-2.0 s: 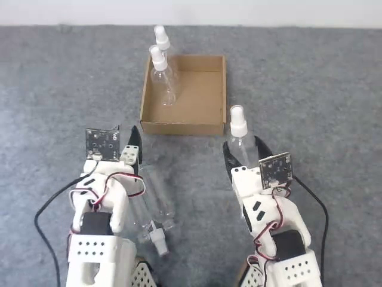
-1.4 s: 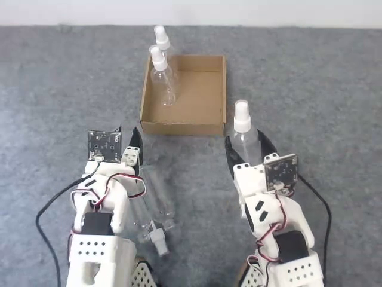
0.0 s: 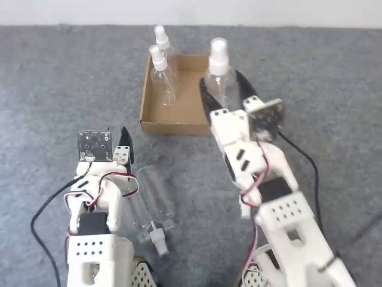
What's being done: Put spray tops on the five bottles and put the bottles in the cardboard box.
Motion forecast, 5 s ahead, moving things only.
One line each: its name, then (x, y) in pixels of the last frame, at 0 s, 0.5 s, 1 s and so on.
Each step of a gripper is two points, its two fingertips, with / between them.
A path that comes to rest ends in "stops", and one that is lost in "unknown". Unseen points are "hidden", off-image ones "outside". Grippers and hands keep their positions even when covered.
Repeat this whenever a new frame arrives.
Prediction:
clear bottle with white spray top: (221, 81) (202, 62) (201, 61) (200, 59) (200, 59) (199, 60) (199, 64) (198, 71) (200, 72) stops
right gripper: (202, 78)/(235, 70) (185, 61)/(214, 53) (186, 58)/(213, 53) (186, 55)/(212, 52) (186, 55)/(211, 53) (186, 56)/(210, 52) (185, 61)/(210, 56) (184, 70)/(210, 65) (185, 74)/(211, 68) (186, 75)/(213, 70) (188, 76)/(213, 71)

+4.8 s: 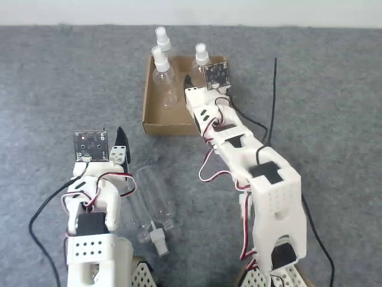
clear bottle with white spray top: (202, 72) (201, 72) (201, 72) (200, 70) (199, 67) (201, 62) stops
left gripper: (104, 127)/(119, 127) (104, 127)/(119, 127) (104, 127)/(119, 127) (104, 127)/(119, 127) (104, 127)/(119, 127) (104, 127)/(119, 127) (103, 127)/(119, 127) (90, 130)/(106, 127) (78, 130)/(94, 126) (76, 130)/(92, 126) (73, 131)/(90, 126)
right gripper: (187, 75)/(213, 70) (188, 80)/(213, 74) (189, 87)/(214, 78) (190, 90)/(214, 81) (193, 88)/(215, 79) (191, 86)/(214, 77) (193, 87)/(217, 79) (196, 89)/(221, 80) (188, 94)/(204, 89) (171, 134)/(187, 126) (158, 166)/(175, 156)

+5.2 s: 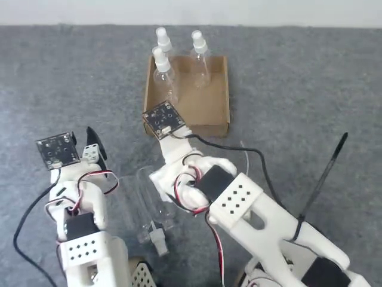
clear bottle without top: (156, 197) (156, 197) (158, 196) (170, 195) (183, 190) (189, 175) (207, 160) (243, 157) (276, 159) (289, 157) (289, 157)
right gripper: (154, 176)/(171, 165) (148, 185)/(169, 172) (145, 194)/(169, 179) (155, 197)/(179, 184) (168, 190)/(192, 178) (174, 173)/(201, 164) (192, 146)/(224, 147) (232, 137)/(264, 148) (269, 140)/(294, 160) (286, 142)/(303, 166) (287, 143)/(302, 167)

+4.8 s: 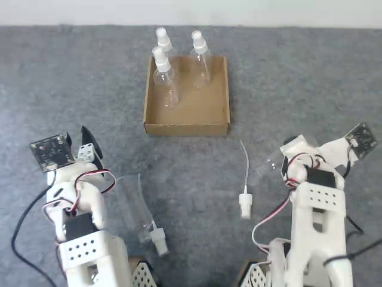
clear bottle without top: (288, 157) (290, 158) (292, 158) (294, 158) (300, 161) (300, 170) (298, 176) (297, 180) stops
right gripper: (286, 143)/(301, 167) (288, 144)/(302, 168) (290, 145)/(302, 170) (292, 146)/(302, 171) (291, 151)/(306, 173) (289, 159)/(310, 177) (288, 166)/(313, 173) (288, 175)/(313, 169) (291, 185)/(308, 164) (292, 190)/(304, 164) (288, 194)/(302, 168)

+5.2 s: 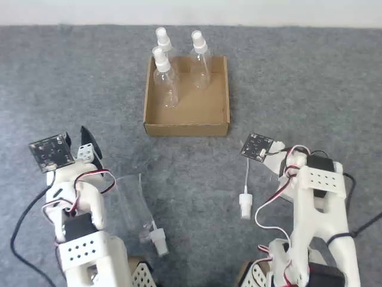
clear bottle without top: (297, 180) (297, 180) (296, 181) (293, 181) (290, 181) stops
right gripper: (287, 195)/(301, 169) (286, 196)/(299, 170) (282, 192)/(300, 172) (275, 187)/(294, 168) (267, 183)/(287, 164) (267, 183)/(286, 163) (268, 184)/(286, 164) (270, 185)/(286, 164) stops

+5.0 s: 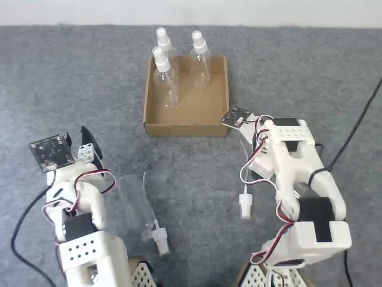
clear bottle without top: (289, 184) (292, 187) (286, 183) (277, 178) (279, 172) (289, 167) (295, 163) (305, 162) (317, 162) (321, 161) (321, 161)
left gripper: (67, 132)/(82, 126) (65, 129)/(81, 123) (65, 129)/(81, 123) (65, 129)/(81, 123) (74, 130)/(90, 125) (95, 134)/(111, 132) (125, 147)/(140, 150) (170, 168)/(182, 178) (214, 181)/(225, 192) (232, 188)/(245, 197) (236, 194)/(250, 201)
right gripper: (270, 186)/(287, 166) (267, 185)/(288, 167) (264, 176)/(291, 166) (260, 164)/(289, 161) (264, 154)/(294, 159) (277, 147)/(306, 162) (286, 143)/(312, 162) (298, 143)/(322, 163) (312, 142)/(333, 166) (317, 142)/(337, 167) (317, 142)/(337, 167)

